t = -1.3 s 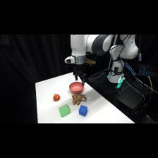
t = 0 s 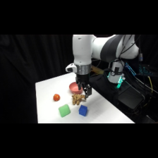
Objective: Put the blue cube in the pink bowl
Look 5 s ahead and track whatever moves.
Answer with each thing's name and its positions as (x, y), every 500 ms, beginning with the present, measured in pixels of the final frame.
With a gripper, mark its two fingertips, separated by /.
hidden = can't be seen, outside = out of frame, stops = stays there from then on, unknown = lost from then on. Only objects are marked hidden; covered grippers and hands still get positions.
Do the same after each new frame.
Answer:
blue cube: (83, 111) (83, 111) (83, 111) (83, 111) (83, 111) (83, 111) (83, 111) (83, 111) (83, 111) (84, 110) (84, 105)
black robot gripper: (80, 89)/(87, 97) (81, 95)/(86, 103) (82, 100)/(86, 107) (83, 103)/(85, 110) (85, 104)/(86, 111) (85, 106)/(85, 113) (84, 106)/(83, 114) (83, 107)/(82, 115) (84, 109)/(83, 115) (84, 109)/(84, 114) (85, 105)/(85, 110)

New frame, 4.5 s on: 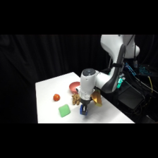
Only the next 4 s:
blue cube: (84, 110) (84, 105) (83, 98) (80, 89) (78, 83) (77, 80) (78, 83) (78, 86) (79, 88)
black robot gripper: (84, 109)/(84, 114) (85, 104)/(85, 110) (83, 97)/(84, 102) (80, 88)/(81, 92) (78, 82)/(79, 85) (77, 79)/(78, 81) (77, 79)/(78, 83) (77, 80)/(77, 84) (77, 80)/(77, 85)

